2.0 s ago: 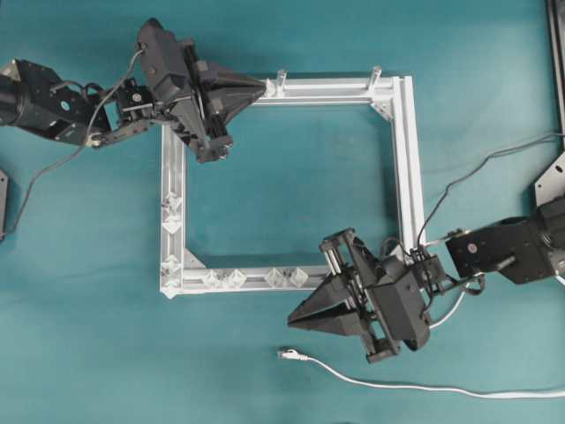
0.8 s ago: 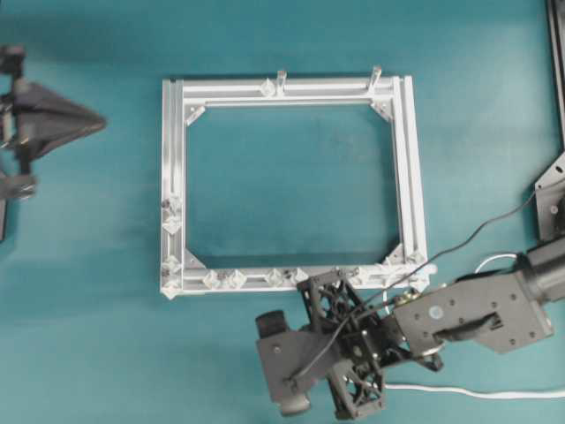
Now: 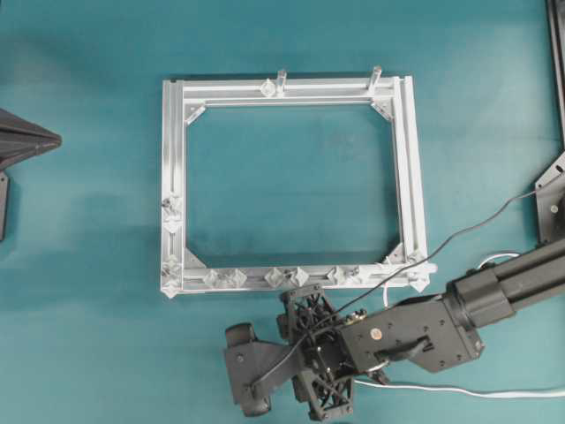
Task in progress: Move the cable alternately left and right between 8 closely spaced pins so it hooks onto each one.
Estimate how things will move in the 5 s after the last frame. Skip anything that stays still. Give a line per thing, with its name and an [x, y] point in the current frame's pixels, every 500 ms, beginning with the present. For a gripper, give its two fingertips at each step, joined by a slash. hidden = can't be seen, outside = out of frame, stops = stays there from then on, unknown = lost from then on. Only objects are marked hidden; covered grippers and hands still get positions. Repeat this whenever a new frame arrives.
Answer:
white cable: [459, 353] [459, 353] [459, 353] [462, 355] [477, 355] [483, 352] [483, 348] [481, 344] [480, 341] [477, 337] [469, 323]
robot's right gripper: [287, 381]/[283, 340] [276, 372]/[278, 332] [283, 370]/[284, 350] [293, 362]/[294, 351] [328, 351]/[331, 340] [361, 326]/[368, 317] [371, 300]/[381, 295] [373, 276]/[384, 273] [374, 267]/[385, 264] [373, 264]/[384, 262] [372, 218]/[382, 214]

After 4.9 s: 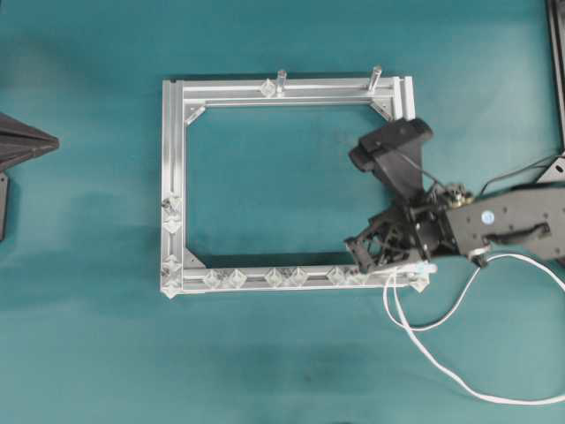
white cable: [471, 327] [460, 311] [454, 310] [453, 313] [454, 317] [454, 318] [454, 318] [454, 319] [445, 312] [434, 309] [431, 307]
robot's right gripper: [373, 227]/[383, 224] [361, 179]/[370, 174] [306, 186]/[315, 181] [304, 231]/[313, 227] [304, 267]/[314, 263] [306, 276]/[316, 272] [306, 276]/[316, 272] [306, 291]/[316, 287] [306, 346]/[317, 341] [267, 375]/[278, 369] [228, 327]/[238, 321]

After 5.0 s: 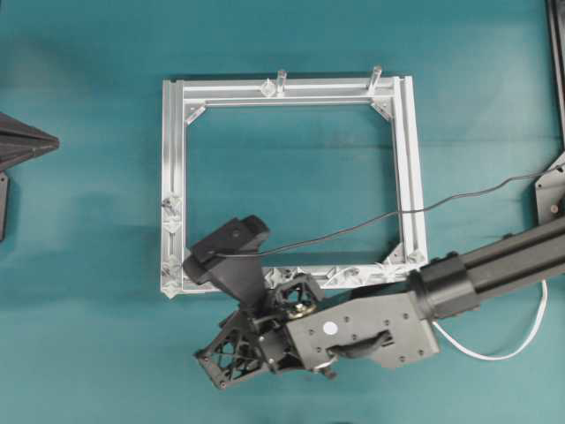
white cable: [431, 307] [433, 306] [434, 306] [434, 306] [434, 306] [431, 300] [421, 292] [412, 285] [403, 278] [408, 284] [410, 292]
robot's right gripper: [228, 327]/[238, 321] [232, 294]/[242, 289] [237, 281]/[247, 276] [237, 281]/[247, 276] [237, 280]/[248, 275] [235, 263]/[246, 258] [235, 208]/[245, 204] [216, 191]/[226, 187] [175, 187]/[185, 183] [181, 209]/[191, 205] [178, 262]/[189, 257]

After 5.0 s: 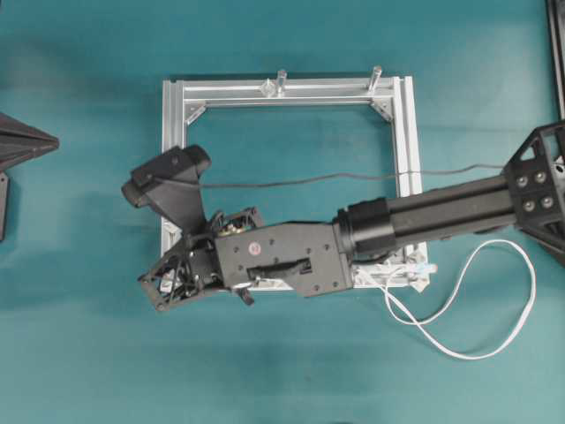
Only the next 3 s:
white cable: [411, 291] [409, 292] [409, 292] [397, 288] [369, 286] [349, 286] [337, 286]
robot's right gripper: [178, 260]/[189, 255] [176, 279]/[186, 274] [176, 278]/[187, 273] [178, 311]/[189, 305] [182, 368]/[192, 361] [140, 376]/[149, 366] [110, 346]/[119, 336]

